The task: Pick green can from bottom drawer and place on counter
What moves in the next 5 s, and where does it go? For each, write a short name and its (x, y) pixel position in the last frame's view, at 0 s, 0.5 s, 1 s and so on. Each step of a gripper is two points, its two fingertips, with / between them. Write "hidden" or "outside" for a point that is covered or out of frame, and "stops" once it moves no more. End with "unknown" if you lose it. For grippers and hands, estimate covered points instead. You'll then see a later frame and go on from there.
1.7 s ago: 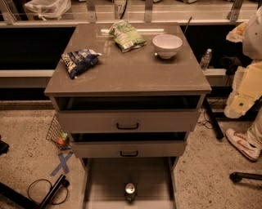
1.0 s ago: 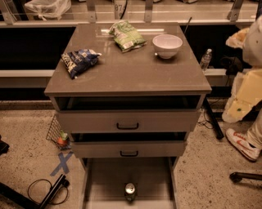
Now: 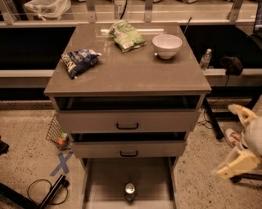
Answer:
robot gripper: (214, 173)/(229, 107) (214, 188)/(236, 122) (213, 192)/(236, 125) (198, 193)/(218, 133) (179, 196)/(197, 143) (163, 201)/(179, 153) (159, 203)/(176, 157) (156, 201)/(172, 158) (149, 200)/(163, 160) (142, 201)/(154, 164) (136, 203)/(147, 169)

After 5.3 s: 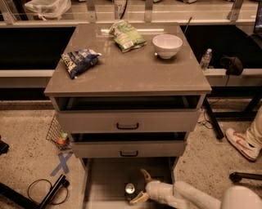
green can: (130, 192) (130, 192) (128, 191) (127, 191) (127, 190) (129, 188) (133, 181) (141, 168) (145, 161) (145, 157) (146, 149)
robot gripper: (130, 203)/(142, 170) (123, 203)/(132, 175) (119, 201)/(126, 179) (119, 197)/(125, 182) (120, 194)/(125, 182) (122, 192)/(127, 180) (126, 184)/(131, 172) (133, 169)/(139, 158) (136, 162)/(142, 150) (137, 159)/(143, 147) (136, 151)/(144, 138)

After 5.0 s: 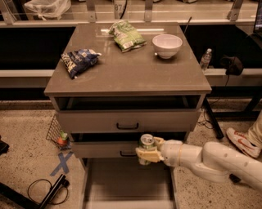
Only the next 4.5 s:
green can: (146, 149) (150, 125) (151, 99) (154, 73) (159, 53) (166, 50) (172, 57) (173, 60) stops
robot gripper: (136, 151)/(144, 138) (138, 126)/(146, 114) (139, 99)/(148, 87) (141, 72)/(151, 62) (146, 51)/(155, 40) (154, 49)/(162, 40) (161, 56)/(169, 47) (162, 59)/(170, 50) (163, 60)/(171, 51) (163, 61)/(172, 51)

